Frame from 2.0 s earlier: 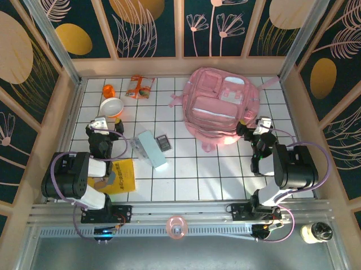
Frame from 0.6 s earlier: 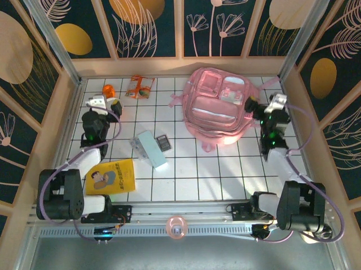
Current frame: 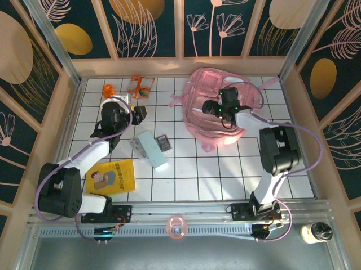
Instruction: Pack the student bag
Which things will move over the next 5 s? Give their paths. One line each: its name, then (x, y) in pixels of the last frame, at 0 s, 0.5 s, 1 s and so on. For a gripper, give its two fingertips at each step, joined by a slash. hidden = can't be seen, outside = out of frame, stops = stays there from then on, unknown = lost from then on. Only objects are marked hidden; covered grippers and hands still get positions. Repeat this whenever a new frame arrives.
pink backpack: (221, 106) (216, 120) (213, 133) (213, 133) (213, 132) (212, 131) (190, 132) (192, 129) (189, 122) (186, 120) (187, 119)
yellow book: (111, 177) (111, 177) (111, 177) (111, 177) (111, 177) (111, 177) (104, 181) stops
light blue pencil case: (152, 150) (152, 150) (152, 150) (152, 150) (152, 150) (152, 151) (137, 152) stops
small grey calculator: (164, 143) (164, 143) (164, 143) hidden hidden hidden hidden hidden (148, 147) stops
clear plastic ruler set: (140, 149) (140, 149) (140, 149) (140, 149) (140, 149) (140, 149) (127, 149) stops
robot's left gripper: (133, 107)/(143, 107) (129, 115)/(139, 114) (153, 114)/(163, 122) (195, 143)/(194, 156) (199, 139)/(197, 154) (197, 145)/(196, 152) (185, 140)/(185, 153) (185, 146)/(185, 146) (172, 122)/(172, 122) (169, 114)/(169, 114) (170, 111)/(170, 111)
robot's right gripper: (206, 107)/(220, 111) (196, 129)/(210, 132) (217, 118)/(231, 126) (231, 138)/(240, 149) (240, 136)/(248, 148) (231, 137)/(239, 148) (211, 132)/(220, 140) (216, 128)/(226, 137) (232, 124)/(240, 122) (222, 135)/(228, 129) (221, 130)/(221, 130)

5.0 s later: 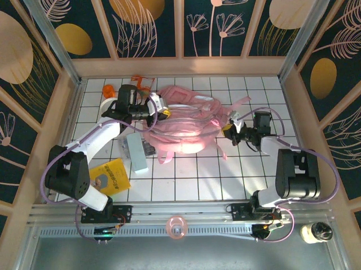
pink backpack: (187, 119) (186, 117) (186, 117) (186, 116) (188, 114) (189, 115) (190, 119) (193, 120) (200, 117) (197, 115) (197, 115)
robot's left gripper: (170, 111)/(170, 111) (171, 107)/(171, 107) (169, 105)/(169, 106) (171, 106)/(171, 106) (174, 107)/(174, 107) (180, 111)/(180, 111) (181, 115)/(181, 115) (183, 114)/(183, 114) (171, 97)/(179, 103) (174, 134)/(183, 135) (181, 139)/(193, 142)
robot's right gripper: (221, 130)/(221, 130) (223, 128)/(223, 128) (220, 131)/(220, 130) (212, 132)/(213, 132) (202, 134)/(202, 134) (188, 138)/(192, 140) (207, 129)/(212, 136) (210, 126)/(210, 126) (205, 127)/(205, 127) (198, 123)/(198, 123) (195, 120)/(195, 120)

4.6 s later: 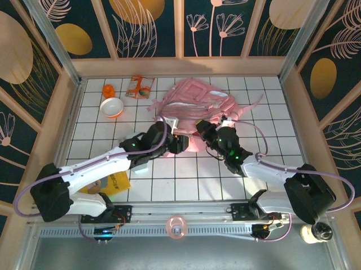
pink backpack: (197, 115) (196, 115) (196, 116) (196, 116) (200, 119) (202, 120) (205, 121) (209, 122) (212, 123) (215, 124) (211, 127)
robot's left gripper: (177, 137)/(186, 139) (181, 138)/(192, 140) (185, 137)/(186, 137) (186, 137)/(187, 137) (174, 137)/(174, 137) (183, 143)/(183, 143) (177, 135)/(177, 135) (181, 137)/(181, 137) (179, 134)/(179, 134) (176, 128)/(176, 128) (170, 126)/(170, 126)
robot's right gripper: (197, 122)/(197, 122) (195, 120)/(195, 120) (194, 121)/(194, 121) (194, 122)/(194, 122) (208, 119)/(208, 119) (198, 128)/(201, 135) (211, 119)/(211, 119) (210, 125)/(214, 132) (212, 121)/(212, 121) (215, 110)/(220, 116) (218, 107)/(218, 107)

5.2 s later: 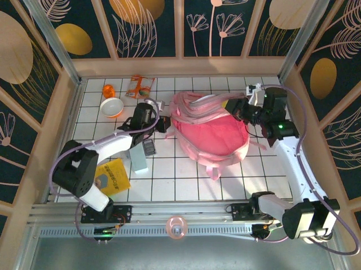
pink backpack: (210, 128) (215, 122) (219, 118) stops
yellow book: (104, 181) (104, 181) (104, 181) (104, 181) (104, 180) (111, 174) (128, 158) (132, 154) (136, 149) (139, 145) (139, 145)
light blue pencil case: (137, 152) (137, 152) (137, 152) (137, 152) (138, 152) (143, 149) (160, 144) (164, 142) (168, 140) (171, 139) (171, 139)
small grey calculator: (148, 147) (148, 147) (148, 147) (148, 147) (149, 147) (155, 145) (171, 141) hidden hidden hidden hidden
clear plastic ruler set: (127, 149) (127, 149) (127, 149) (127, 149) (128, 149) (132, 145) (145, 140) (143, 135) (142, 131) (141, 127) (143, 125)
robot's left gripper: (169, 120)/(169, 120) (160, 108)/(170, 107) (147, 128)/(157, 125) (130, 144)/(141, 135) (113, 163)/(120, 152) (120, 161)/(125, 151) (145, 149)/(153, 141) (116, 156)/(123, 145) (124, 152)/(130, 143) (125, 141)/(132, 132) (127, 161)/(133, 152)
robot's right gripper: (223, 105)/(223, 105) (224, 106)/(225, 106) (220, 120)/(228, 128) (224, 138)/(239, 146) (221, 138)/(237, 144) (216, 125)/(231, 130) (211, 120)/(224, 125) (181, 128)/(196, 128) (164, 133)/(177, 132) (149, 139)/(160, 138) (149, 143)/(158, 140)

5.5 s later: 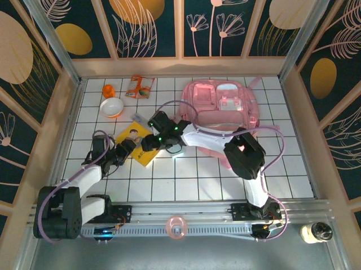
yellow book: (139, 144) (139, 144) (140, 145) (140, 145) (141, 141) (143, 140) (144, 140) (145, 138) (144, 139) (142, 142) (141, 142)
clear plastic ruler set: (144, 124) (144, 124) (145, 123) (148, 121) (149, 118) stops
robot's left gripper: (128, 153)/(135, 145) (124, 154)/(129, 146) (128, 157)/(132, 149) (127, 152)/(131, 145) (128, 145)/(131, 138) (129, 141)/(132, 134) (131, 139)/(134, 133) (128, 143)/(130, 135) (132, 142)/(134, 135) (126, 148)/(132, 139) (126, 155)/(132, 149)
robot's right gripper: (145, 148)/(156, 146) (150, 139)/(160, 137) (152, 147)/(157, 145) (153, 148)/(157, 148) (153, 148)/(157, 148) (152, 149)/(156, 149) (153, 149)/(156, 149) stops

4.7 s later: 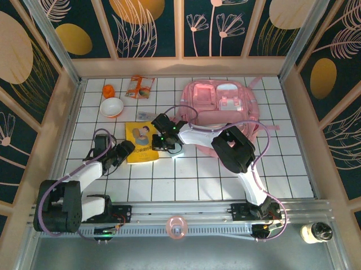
yellow book: (142, 142) (141, 142) (140, 142) (134, 123) (139, 94) (163, 93) (175, 94) (189, 101) (191, 123) (188, 137) (194, 139)
robot's left gripper: (125, 155)/(132, 147) (129, 154)/(134, 149) (138, 153)/(141, 149) (132, 135)/(133, 134) (135, 109)/(136, 109) (159, 110)/(159, 111) (171, 111)/(170, 113) (168, 102)/(172, 110) (159, 109)/(166, 128) (171, 124)/(173, 144) (177, 134)/(177, 135)
robot's right gripper: (155, 149)/(157, 149) (155, 149)/(157, 149) (154, 148)/(156, 148) (151, 133)/(157, 134) (170, 116)/(178, 115) (178, 121)/(191, 111) (182, 117)/(190, 109) (194, 120)/(195, 118) (206, 138)/(208, 136) (203, 142)/(204, 139) (210, 138)/(217, 125)

